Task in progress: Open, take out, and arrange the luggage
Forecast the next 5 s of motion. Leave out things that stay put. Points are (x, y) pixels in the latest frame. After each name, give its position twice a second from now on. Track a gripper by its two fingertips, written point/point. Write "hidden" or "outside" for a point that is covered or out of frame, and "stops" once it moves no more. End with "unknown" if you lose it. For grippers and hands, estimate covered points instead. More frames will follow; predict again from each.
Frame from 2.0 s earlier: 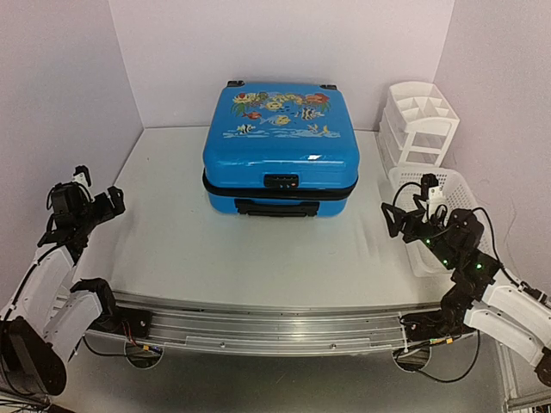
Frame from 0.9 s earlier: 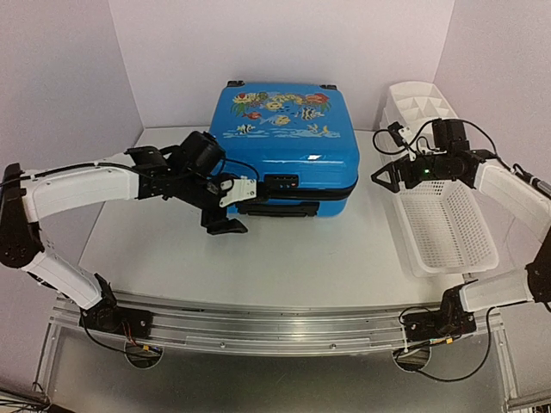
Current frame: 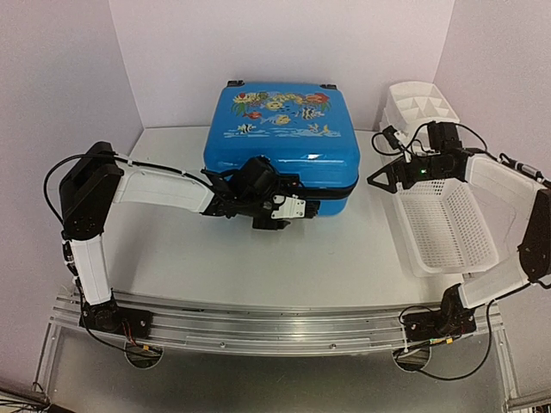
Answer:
blue suitcase with fish print: (282, 150) (278, 148) (276, 148) (274, 148) (272, 148) stops
left gripper: (291, 224)/(304, 198) (278, 214)/(293, 190) (271, 213)/(287, 188) (268, 213)/(284, 188) (263, 212)/(278, 187) (257, 211)/(271, 186) stops
right gripper: (367, 178)/(368, 182) (366, 181)/(367, 186) (356, 185)/(357, 190) (350, 178)/(350, 186) (345, 178)/(346, 183) (341, 178)/(342, 182) (340, 180)/(340, 183) (338, 182)/(339, 186) (337, 184)/(337, 188) stops

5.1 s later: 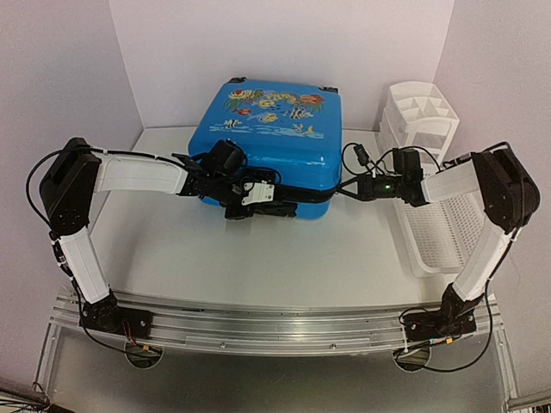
right gripper: (336, 187)/(336, 190) (333, 195)/(333, 198) (329, 202)/(330, 205) (323, 204)/(323, 207) (319, 211)/(319, 214) (321, 210)/(321, 213) (323, 199)/(323, 202) (322, 198)/(322, 201) (321, 198)/(321, 201) (320, 197)/(320, 201) (316, 197)/(316, 201)

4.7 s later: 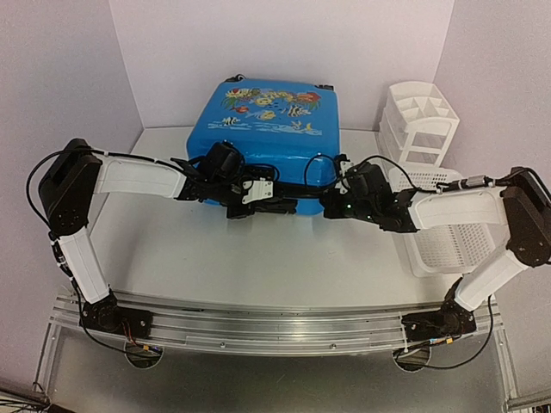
blue suitcase with fish print: (266, 146) (265, 147) (264, 147) (264, 146) (266, 148) (266, 150) (270, 150) (275, 150) (283, 154) (290, 158) (290, 158)
left gripper: (255, 210)/(269, 184) (254, 211)/(269, 185) (254, 212)/(268, 185) (259, 213)/(273, 186) (245, 182)/(247, 154) (182, 160)/(189, 130) (189, 169)/(198, 144) (196, 177)/(208, 158) (202, 181)/(213, 162) (209, 184)/(218, 163) (202, 183)/(210, 159)
right gripper: (319, 197)/(319, 200) (313, 197)/(312, 201) (307, 196)/(307, 201) (307, 195)/(307, 200) (314, 199)/(313, 205) (314, 200)/(313, 206) (307, 201)/(306, 206) (300, 201)/(299, 206) (258, 201)/(256, 206) (218, 195)/(215, 198) (210, 190)/(207, 195)

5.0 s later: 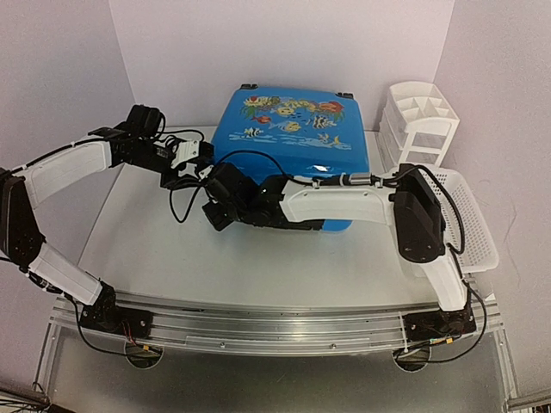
left gripper: (201, 182)/(209, 158) (191, 178)/(190, 155) (193, 171)/(191, 148) (198, 171)/(194, 147) (200, 175)/(197, 151) (201, 176)/(199, 152) (202, 170)/(200, 147) (204, 157)/(205, 135) (207, 155)/(211, 135) (208, 163)/(215, 142) (230, 197)/(237, 172)
right gripper: (209, 190)/(207, 194) (206, 189)/(203, 194) (216, 201)/(239, 205) (246, 201)/(308, 204) (252, 195)/(305, 199) (252, 192)/(304, 198) (280, 164)/(337, 173) (349, 116)/(393, 131) (361, 117)/(391, 126) (351, 112)/(376, 121) (318, 100)/(338, 111)

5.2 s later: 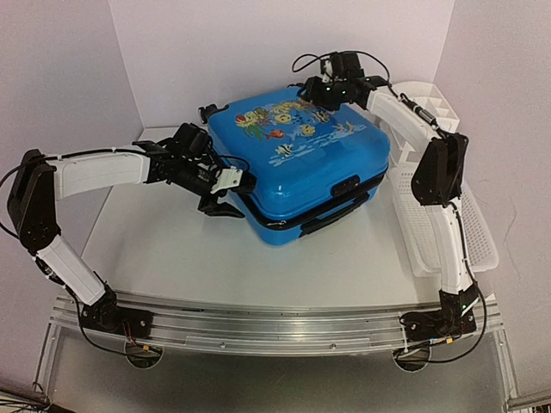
blue suitcase with fish print: (294, 161) (294, 161) (294, 161) (294, 161) (294, 161) (288, 162) (271, 171) (260, 171) stops
left gripper: (244, 217)/(251, 190) (221, 172)/(228, 147) (202, 135)/(210, 113) (206, 124)/(215, 107) (200, 127)/(216, 114) (193, 137)/(211, 124) (178, 172)/(189, 156) (177, 202)/(183, 179) (181, 203)/(185, 184) stops
right gripper: (299, 94)/(315, 105) (268, 112)/(291, 120) (293, 111)/(317, 120) (296, 125)/(320, 132) (297, 126)/(321, 134) (339, 136)/(365, 148) (363, 171)/(390, 182) (346, 189)/(367, 195) (343, 203)/(361, 208) (343, 195)/(354, 200) (343, 190)/(347, 195)

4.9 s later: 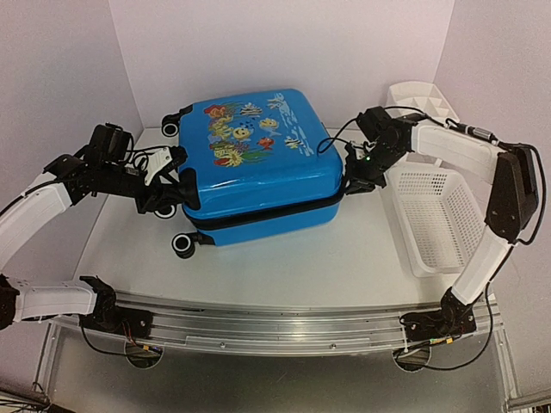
blue suitcase with fish print: (259, 169) (259, 169) (258, 169) (258, 169) (258, 169) (259, 168) (255, 165) (239, 168) stops
left gripper: (182, 202)/(186, 184) (173, 208)/(181, 187) (164, 213)/(176, 190) (164, 212)/(176, 189) (169, 207)/(180, 186) (174, 205)/(184, 184) (175, 200)/(182, 182) (151, 198)/(158, 181) (148, 197)/(155, 181) (148, 198)/(156, 181) (152, 200)/(160, 182)
right gripper: (343, 188)/(347, 194) (344, 197)/(350, 201) (346, 205)/(353, 208) (344, 205)/(353, 209) (341, 198)/(352, 207) (342, 182)/(355, 194) (342, 128)/(359, 145) (329, 124)/(343, 138) (312, 128)/(320, 144) (307, 129)/(313, 146) (310, 129)/(317, 147)

